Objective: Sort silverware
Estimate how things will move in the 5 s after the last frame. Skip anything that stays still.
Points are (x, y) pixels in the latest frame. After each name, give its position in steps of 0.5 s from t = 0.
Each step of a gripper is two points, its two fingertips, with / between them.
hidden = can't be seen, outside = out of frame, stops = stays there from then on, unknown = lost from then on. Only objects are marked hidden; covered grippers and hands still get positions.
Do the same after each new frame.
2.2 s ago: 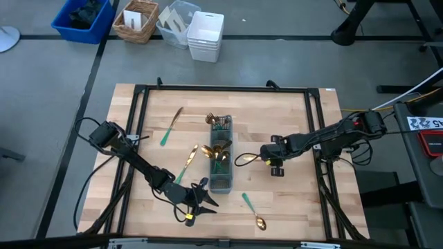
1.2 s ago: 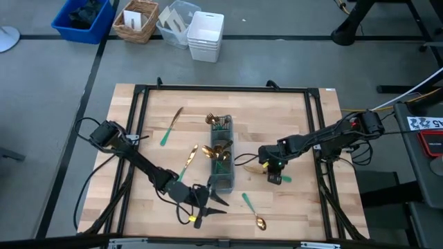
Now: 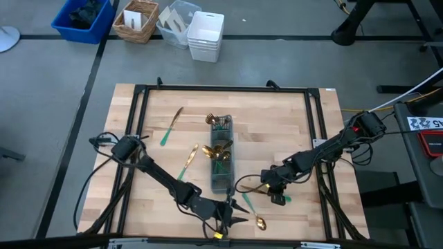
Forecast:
gold knife with green handle: (266, 193) (267, 196) (269, 199) (269, 202) (269, 204) (269, 207) (268, 209) (267, 209) (266, 208) (264, 206) (260, 207)
robot's left gripper: (249, 213)/(248, 220) (255, 215)/(254, 220) (247, 226)/(246, 232) (240, 219)/(240, 225) (244, 208)/(244, 214) (247, 205)/(247, 211) (247, 205)/(247, 211) (247, 205)/(247, 208) (248, 206)/(248, 206) (246, 211)/(246, 211) (246, 209)/(246, 209)
robot's right gripper: (269, 196)/(269, 194) (271, 199)/(271, 198) (272, 201)/(272, 200) (271, 207)/(270, 206) stops

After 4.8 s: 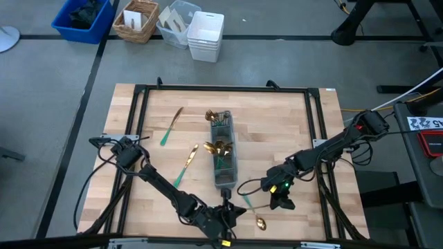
gold knife with green handle: (262, 207) (257, 207) (236, 191) (220, 170) (206, 148) (197, 131) (208, 136) (219, 141) (224, 144) stops
gray cutlery caddy: (224, 150) (224, 150) (224, 150) (224, 150) (224, 150) (224, 150) (224, 150) (228, 148) (232, 146) stops
robot's left gripper: (246, 209)/(246, 209) (239, 209)/(239, 209) (216, 195)/(216, 195) (190, 157)/(190, 157) (177, 129)/(177, 129) (181, 128)/(181, 128) (194, 131)/(194, 131) (208, 136)/(208, 136) (215, 134)/(215, 136) (210, 132)/(212, 137) (204, 143)/(206, 149)
robot's right gripper: (272, 210)/(271, 209) (273, 200)/(272, 198) (275, 187)/(274, 186) (274, 181)/(273, 180) stops

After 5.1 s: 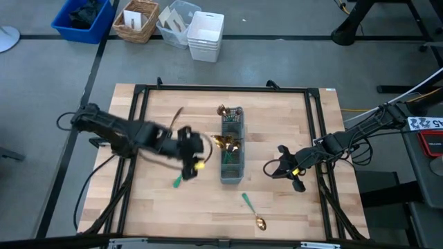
gold spoon with green handle: (254, 212) (254, 212) (254, 212) (254, 212) (254, 212) (254, 212) (254, 212) (255, 211) (256, 210) (255, 211) (245, 212)
robot's left gripper: (203, 151)/(204, 157) (206, 183)/(207, 189) (204, 184)/(205, 190) (205, 185)/(205, 190) (205, 185)/(205, 191) (206, 188)/(207, 194) (207, 189)/(207, 195) (207, 189)/(207, 195) (207, 189)/(207, 195) (207, 189)/(207, 195) (212, 194)/(212, 200)
robot's right gripper: (273, 179)/(272, 177) (270, 183)/(269, 181) (263, 195)/(263, 191) (260, 206)/(262, 203) (252, 218)/(253, 214) (254, 213)/(256, 210) (255, 213)/(257, 210) (255, 215)/(257, 211) (259, 209)/(259, 209) (256, 212)/(257, 212) (250, 217)/(250, 217)

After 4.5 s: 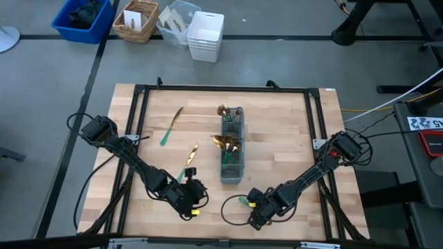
gold spoon with green handle: (255, 211) (245, 212) (235, 212) (218, 215) (216, 216) (219, 223) (221, 225) (220, 224) (220, 224) (221, 224) (224, 220)
robot's left gripper: (207, 189)/(207, 195) (212, 194)/(212, 200) (201, 209)/(200, 215) (198, 211)/(197, 218) (211, 196)/(210, 203) (214, 196)/(213, 203) (220, 197)/(216, 208) (221, 197)/(217, 207) (221, 199)/(218, 206) (219, 203)/(219, 203) (220, 202)/(220, 202)
robot's right gripper: (256, 212)/(257, 212) (250, 217)/(250, 217) (236, 214)/(236, 214) (219, 216)/(219, 216) (216, 215)/(216, 215) (222, 224)/(221, 224) (221, 225)/(220, 225) (219, 226)/(219, 225) (219, 226)/(219, 226) (219, 225)/(218, 225) (221, 226)/(215, 222)

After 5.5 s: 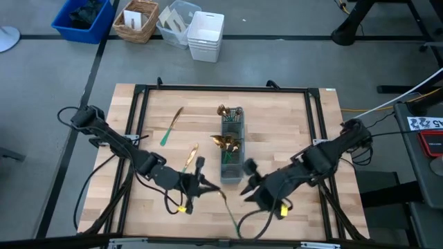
gold spoon with green handle: (229, 211) (226, 184) (223, 158) (223, 149) (224, 150) (226, 154) stops
robot's left gripper: (220, 190)/(220, 190) (205, 136)/(205, 136) (206, 129)/(206, 129) (212, 135)/(212, 135) (218, 143)/(218, 144) (219, 149)/(219, 153) (196, 145)/(197, 149) (179, 156)/(182, 160) (184, 161)/(187, 164) (186, 162)/(188, 165) (185, 165)/(187, 168)
robot's right gripper: (244, 201)/(240, 196) (268, 186)/(265, 180) (273, 179)/(271, 173) (277, 164)/(275, 158) (263, 161)/(262, 155) (258, 152)/(258, 147) (270, 147)/(270, 143) (267, 157)/(267, 153) stops

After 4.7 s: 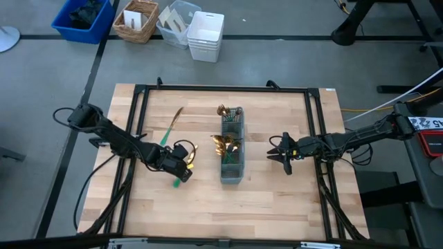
gold knife with green handle: (186, 166) (186, 166) (186, 168) (187, 176) (190, 187) (193, 192) (195, 194) (198, 196) (201, 199) (208, 201) (216, 197)
robot's left gripper: (186, 163)/(188, 166) (185, 165)/(187, 168) (183, 169)/(184, 172) (182, 177)/(183, 178) (186, 190)/(186, 191) (190, 194)/(190, 196) (191, 195)/(192, 197) (194, 199)/(195, 200) (198, 201)/(198, 203) (203, 204)/(203, 205) (213, 201)/(213, 202)
robot's right gripper: (267, 157)/(267, 153) (267, 157)/(267, 153) (266, 156)/(266, 152) (265, 156)/(265, 152) (259, 166)/(258, 162) (252, 173)/(251, 169) (251, 177)/(250, 173) (252, 177)/(250, 173) (252, 177)/(250, 174) (254, 178)/(252, 174) (262, 178)/(259, 174)

